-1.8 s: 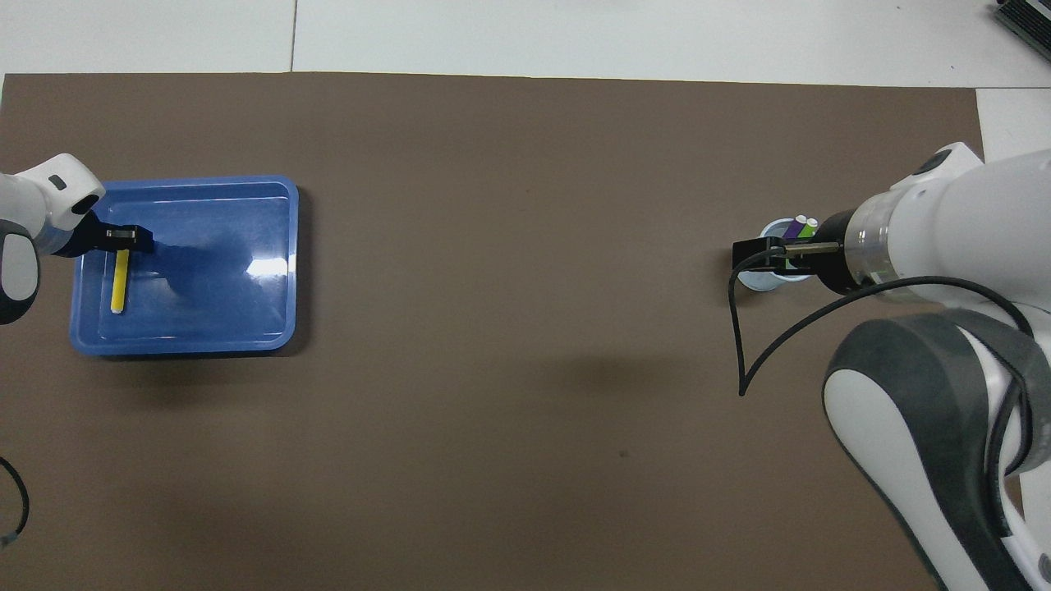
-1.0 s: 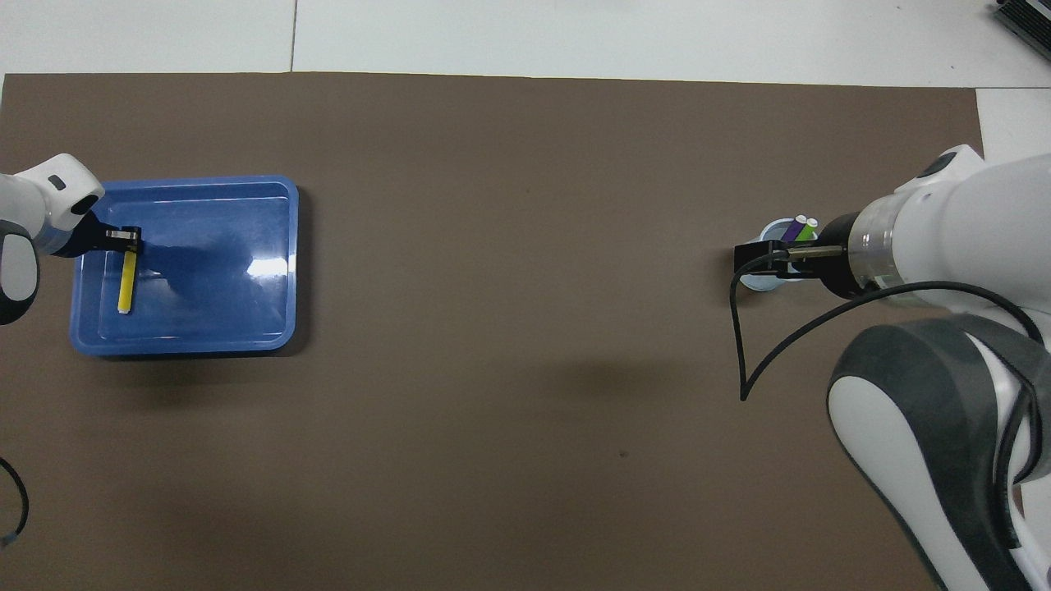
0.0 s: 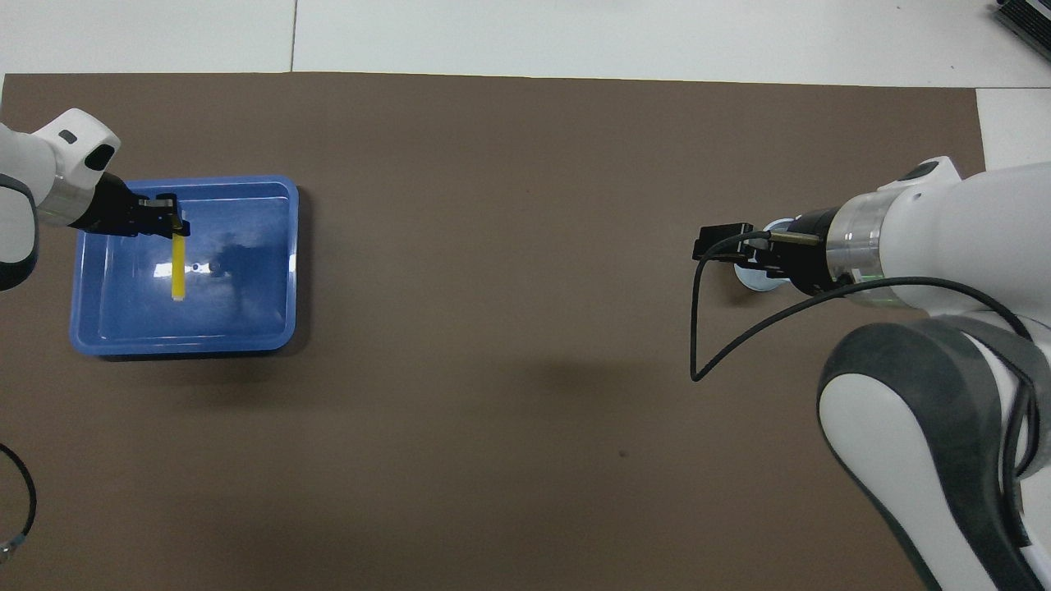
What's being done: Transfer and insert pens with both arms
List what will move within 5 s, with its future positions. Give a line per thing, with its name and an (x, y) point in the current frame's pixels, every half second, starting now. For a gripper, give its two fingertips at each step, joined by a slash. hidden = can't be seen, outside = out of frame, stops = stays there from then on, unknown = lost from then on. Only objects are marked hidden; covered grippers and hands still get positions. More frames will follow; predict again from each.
yellow pen: (177, 266) (227, 263) (307, 270) (410, 284) (465, 274) (494, 263) (501, 271) (505, 283) stops
small translucent pen cap: (177, 228) (223, 228) (294, 239) (381, 257) (429, 258) (452, 262) hidden hidden hidden hidden hidden
robot's left gripper: (176, 229)/(166, 231) (239, 228)/(230, 232) (313, 239)/(303, 245) (396, 257)/(387, 265) (445, 254)/(440, 265) (467, 253)/(465, 266) (473, 276)/(473, 288) (477, 293)/(477, 305) stops
robot's right gripper: (773, 268)/(704, 253) (738, 257)/(678, 229) (663, 223)/(621, 172) (589, 217)/(558, 156) (577, 249)/(546, 188) (599, 291)/(572, 230) (585, 270)/(566, 207) (546, 277)/(522, 218) (539, 274)/(521, 227) (533, 267)/(521, 238) (520, 280)/(507, 252)

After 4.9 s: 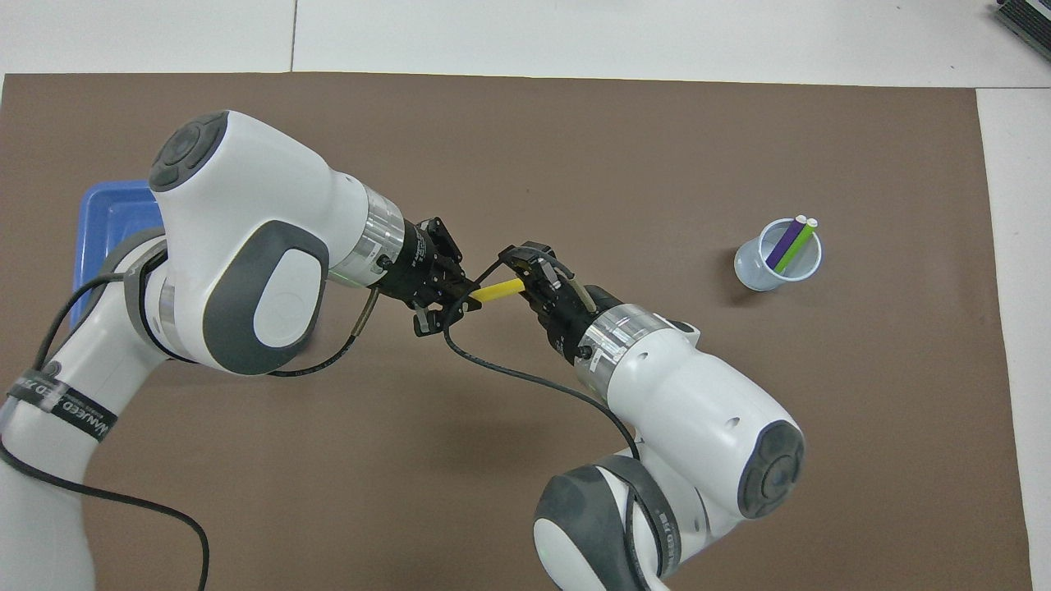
yellow pen: (504, 289) (502, 288) (501, 287) (500, 285) (502, 278) (505, 273) (512, 270) (521, 267) (539, 262) (560, 259) (579, 259)
robot's left gripper: (473, 289)/(473, 302) (472, 288)/(473, 300) (471, 287)/(472, 299) (471, 283)/(472, 306) (468, 261)/(466, 329) (449, 259)/(441, 327) (360, 239)/(333, 305) (308, 238)/(255, 284) (266, 236)/(195, 251) (223, 210)/(149, 197) (205, 207)/(118, 188)
robot's right gripper: (520, 280)/(506, 252) (519, 277)/(510, 257) (518, 274)/(514, 264) (519, 269)/(515, 260) (525, 262)/(521, 252) (528, 260)/(524, 250) (536, 254)/(533, 245) (545, 252)/(541, 242) (558, 249)/(553, 240) (578, 244)/(574, 235) (596, 241)/(591, 232)

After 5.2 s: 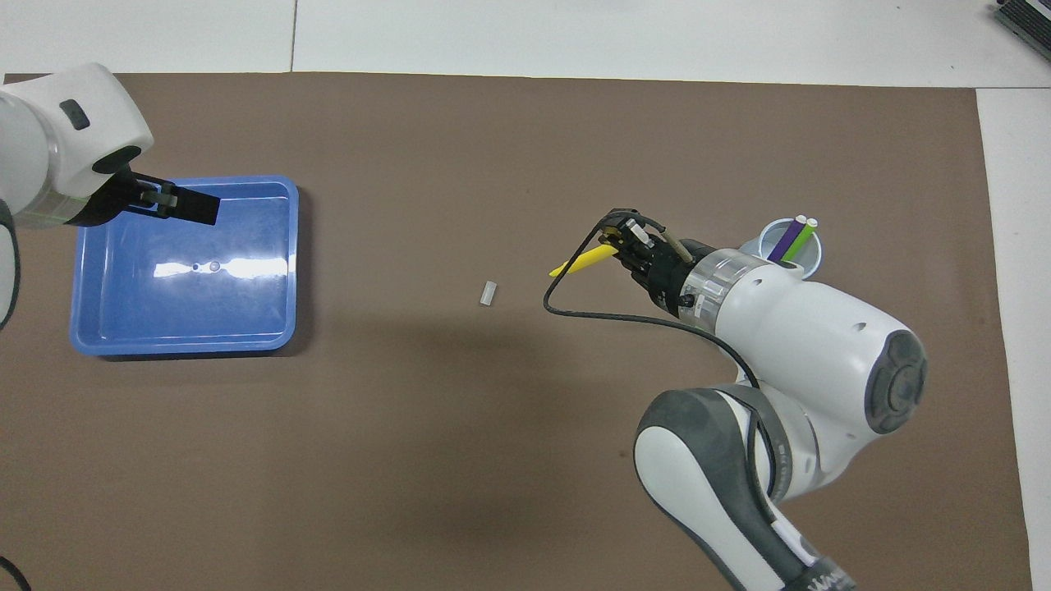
yellow pen: (586, 259) (621, 259) (640, 260) (659, 268) (713, 278) (780, 277) (814, 264) (808, 243) (796, 220) (793, 226) (788, 230)
robot's left gripper: (207, 208)/(121, 189) (207, 208)/(121, 189) (201, 222)/(116, 206) (175, 247)/(88, 241) (172, 258)/(83, 255) (172, 261)/(82, 258) stops
robot's right gripper: (606, 242)/(600, 233) (638, 238)/(632, 230) (663, 240)/(656, 232) (677, 246)/(670, 238) (723, 252)/(715, 246) (791, 254)/(780, 250) (828, 234)/(817, 231) (816, 198)/(805, 196) (808, 187)/(797, 185) (804, 193)/(793, 191) (805, 203)/(795, 200)

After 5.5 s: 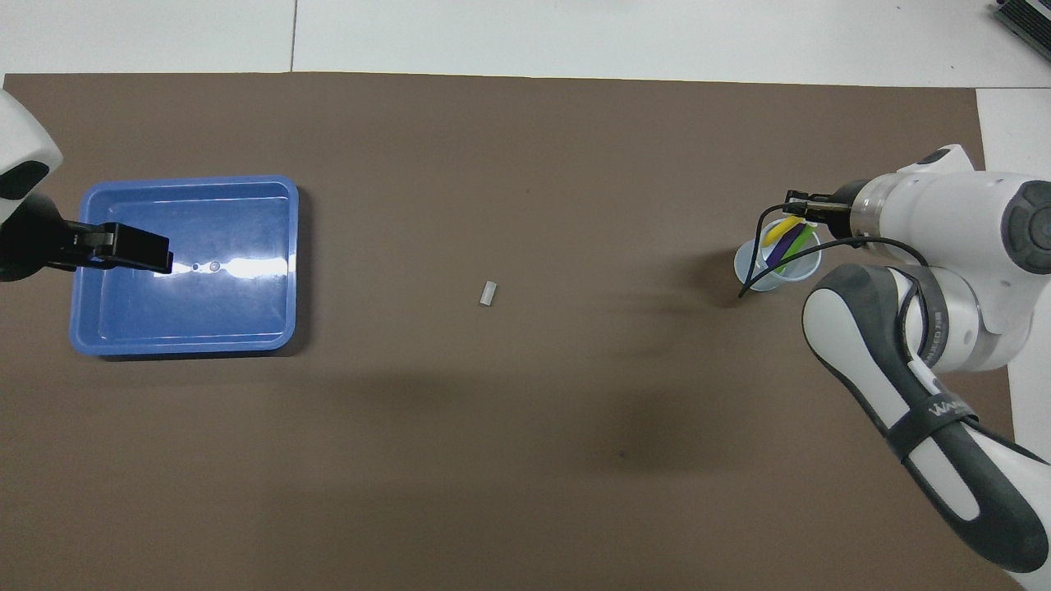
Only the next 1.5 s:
robot's right gripper: (805, 209)/(788, 205) (834, 206)/(775, 194) (867, 201)/(798, 189) (903, 259)/(823, 254)

